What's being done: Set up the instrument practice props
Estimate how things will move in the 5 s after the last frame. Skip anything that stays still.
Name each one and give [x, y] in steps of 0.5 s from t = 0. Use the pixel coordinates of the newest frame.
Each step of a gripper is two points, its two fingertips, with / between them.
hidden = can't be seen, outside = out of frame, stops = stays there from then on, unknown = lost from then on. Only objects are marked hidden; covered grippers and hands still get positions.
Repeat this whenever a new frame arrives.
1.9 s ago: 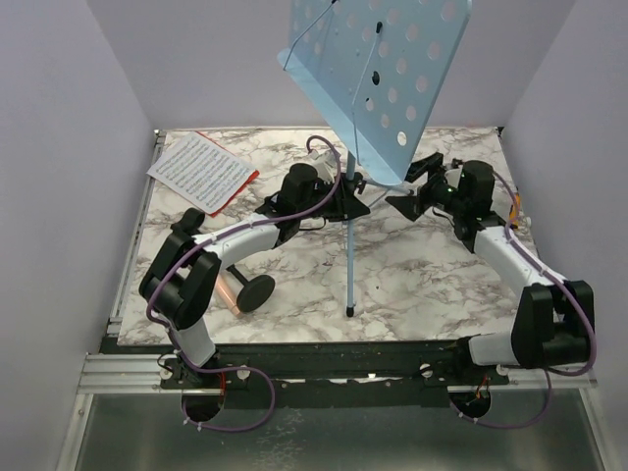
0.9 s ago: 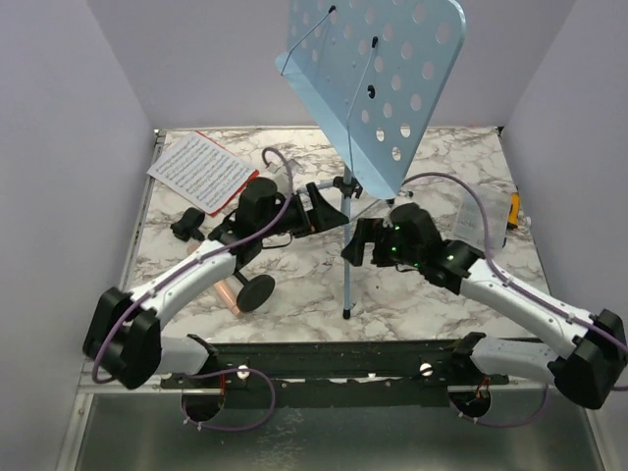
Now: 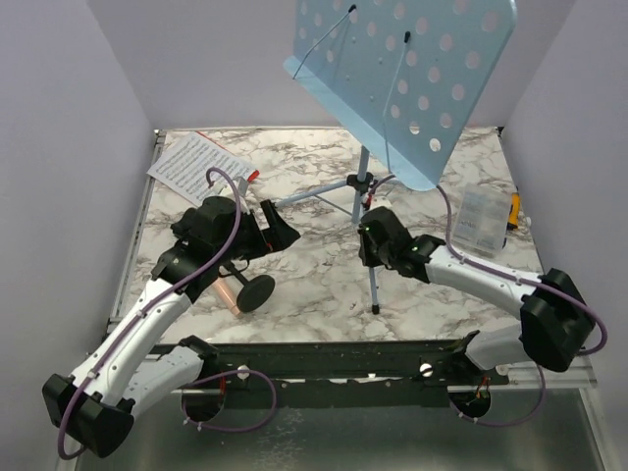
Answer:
blue music stand: [394, 125] [387, 119] [410, 110] [434, 106] [442, 106] stops
white music sheet: [201, 172] [201, 172] [201, 172] [201, 172] [201, 172] [201, 172] [201, 172] [207, 170] [214, 167] [228, 180] [271, 222]
red music sheet: [205, 174] [205, 174] [205, 174] [205, 174] [205, 174] [205, 174] [205, 174] [209, 173] [213, 173] [221, 174] [229, 177]
robot's left gripper: [270, 242]/[299, 235] [285, 196]/[312, 188] [321, 201]/[337, 190] [342, 216]/[358, 207] [294, 200]/[318, 190] [246, 172]/[274, 170] [252, 164]/[270, 164] [248, 166]/[259, 167] [251, 173]/[252, 173] [250, 161]/[250, 161] [303, 236]/[303, 236]
robot's right gripper: [363, 252]/[367, 251] [376, 254]/[378, 251] [392, 231]/[396, 229] [416, 226]/[449, 218] [418, 208]/[453, 207] [419, 216]/[453, 212] [427, 228]/[462, 221] [426, 228]/[461, 221] [419, 229]/[453, 221] [406, 227]/[434, 223] [380, 231]/[396, 246]

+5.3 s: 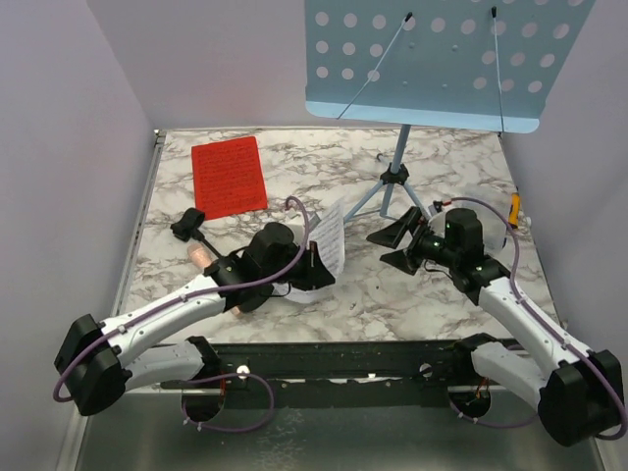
white music sheet: [314, 254] [320, 293] [314, 292] [313, 293] [341, 265] [320, 178] [411, 93] [487, 53] [496, 49] [500, 46] [482, 46]
robot's left gripper: [334, 280]/[334, 280] [358, 304]/[358, 304] [361, 313]/[361, 313] [358, 314]/[365, 317] [328, 257]/[355, 268] [261, 225]/[293, 225] [292, 139]/[340, 144] [335, 81]/[372, 88] [361, 69]/[384, 75] [378, 69]/[386, 71] [385, 68]/[386, 69]
robot's right gripper: [368, 238]/[381, 257] [345, 264]/[362, 281] [335, 272]/[346, 276] [335, 282]/[335, 282] [355, 259]/[355, 259] [356, 200]/[356, 200] [462, 73]/[462, 73] [527, 65]/[527, 65] [538, 63]/[538, 63] [542, 61]/[542, 61] [524, 58]/[524, 58]

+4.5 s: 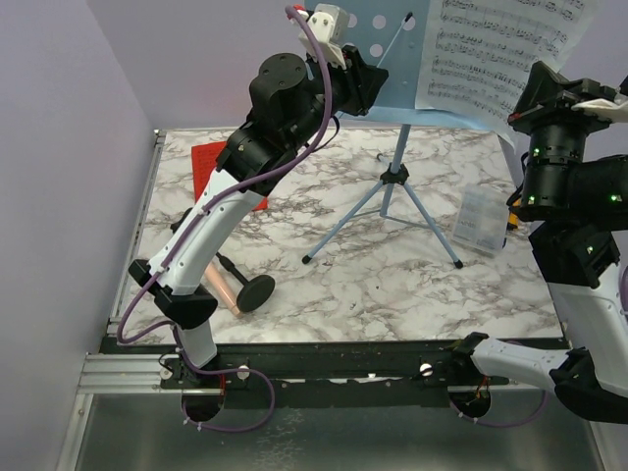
white music sheet: [500, 46] [482, 46] [450, 44] [409, 40] [385, 38] [379, 37] [377, 37] [375, 36] [366, 36] stops
robot's right gripper: [543, 61]/[543, 61] [525, 58]/[525, 58] [498, 43]/[498, 43] [452, 35]/[452, 35] [423, 37]/[423, 37] [419, 39]/[419, 39] [417, 41]/[417, 41] [415, 40]/[415, 40] [411, 36]/[411, 36] [409, 43]/[409, 43] [409, 45]/[409, 45]

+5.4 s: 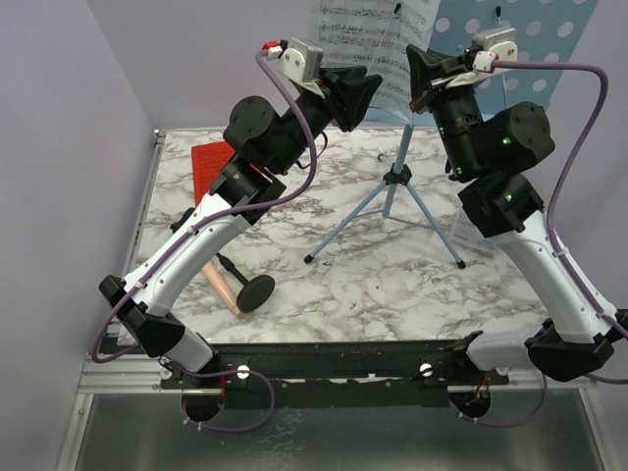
red music sheet: [229, 177] [229, 177] [229, 177] [229, 177] [229, 177] [229, 177] [229, 177] [229, 177] [229, 176] [247, 201] [250, 205]
robot's left gripper: [366, 69]/[380, 75] [354, 74]/[375, 85] [319, 101]/[345, 112] [289, 136]/[318, 143] [279, 157]/[309, 162] [283, 172]/[312, 176] [257, 183]/[285, 177] [249, 204]/[271, 187] [243, 191]/[263, 175] [264, 221]/[280, 200] [250, 203]/[268, 183]
robot's right gripper: [411, 43]/[411, 43] [412, 45]/[412, 45] [409, 38]/[412, 37] [407, 37]/[441, 29] [458, 88]/[497, 98] [453, 125]/[473, 139] [421, 193]/[450, 196] [405, 218]/[433, 224] [370, 241]/[398, 241] [341, 242]/[368, 243] [305, 234]/[330, 240]

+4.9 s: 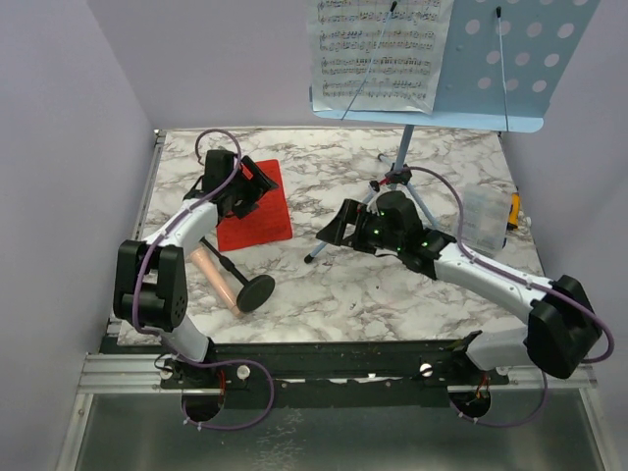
red music sheet: [250, 205] [250, 205] [251, 205] [252, 205] [254, 205] [255, 204] [254, 204] [255, 202] [270, 188] [299, 209] [315, 229]
robot's left gripper: [257, 205]/[276, 186] [228, 220]/[239, 193] [234, 230]/[243, 203] [236, 231]/[245, 203] [241, 230]/[250, 203] [242, 231]/[252, 204] [244, 231]/[254, 204] [246, 231]/[258, 205] [244, 185]/[267, 165] [246, 186]/[272, 175] [270, 234]/[287, 218]
robot's right gripper: [318, 235]/[342, 242] [264, 213]/[293, 220] [267, 215]/[297, 219] [271, 220]/[300, 225] [272, 215]/[297, 222] [268, 212]/[289, 216] [276, 215]/[290, 219] [284, 216]/[284, 216] [291, 193]/[291, 193] [320, 228]/[320, 228] [348, 251]/[348, 251]

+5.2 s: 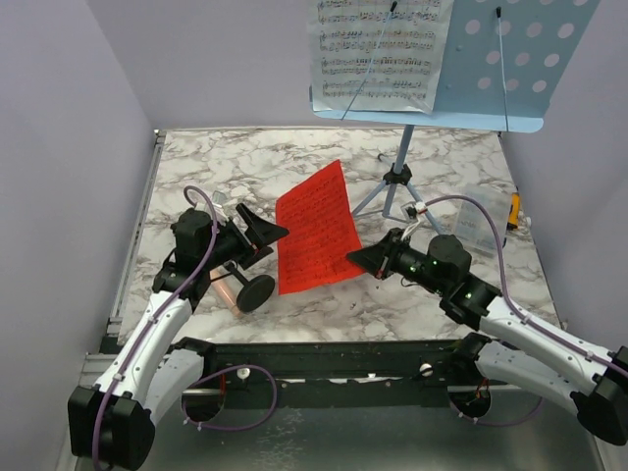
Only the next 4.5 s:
red music sheet: [316, 230] [325, 224] [325, 219] [324, 219] [273, 214] [265, 206] [334, 165] [329, 139] [307, 169] [297, 226]
robot's left gripper: [273, 248]/[288, 231] [280, 238]/[288, 224] [291, 228]/[292, 226] [292, 213]/[292, 213] [259, 214]/[259, 214] [253, 220]/[253, 220] [294, 146]/[294, 146] [289, 84]/[289, 84] [292, 117]/[292, 117] [290, 182]/[290, 182]
robot's right gripper: [348, 254]/[348, 254] [365, 260]/[365, 260] [370, 257]/[370, 257] [368, 258]/[368, 258] [372, 258]/[391, 257] [395, 204]/[425, 198] [453, 129]/[496, 127] [473, 69]/[525, 67] [435, 107]/[486, 93] [359, 266]/[374, 228]

